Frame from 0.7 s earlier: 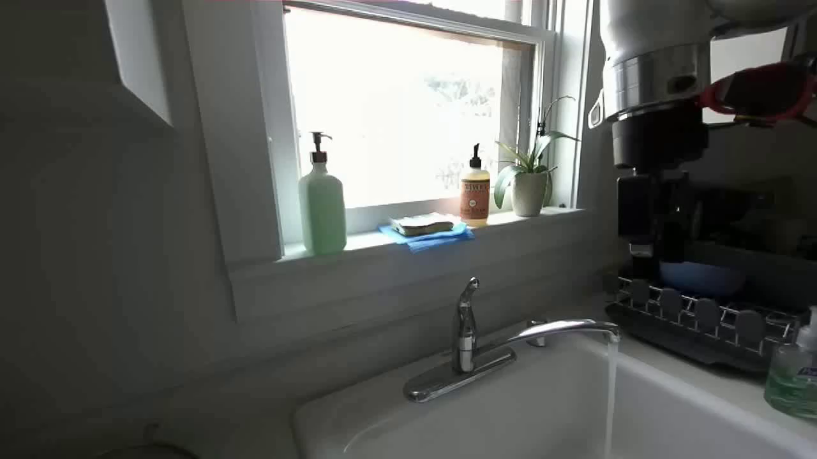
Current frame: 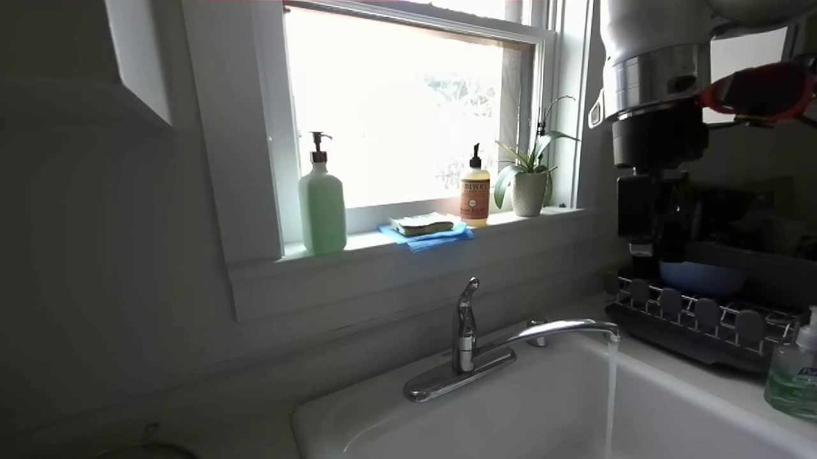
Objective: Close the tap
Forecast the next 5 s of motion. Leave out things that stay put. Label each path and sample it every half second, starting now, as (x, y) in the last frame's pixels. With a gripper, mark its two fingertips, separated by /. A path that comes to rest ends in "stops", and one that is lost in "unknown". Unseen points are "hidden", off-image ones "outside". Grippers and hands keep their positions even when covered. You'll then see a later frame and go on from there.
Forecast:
gripper: (672, 262)/(646, 278) (667, 262)/(639, 279) (614, 255)/(584, 272) (534, 255)/(504, 270) (481, 268)/(453, 283) (458, 277)/(444, 285) (450, 278)/(450, 278) (461, 278)/(460, 279) (474, 291)/(474, 291) (480, 298)/(480, 298) (490, 292)/(485, 296)

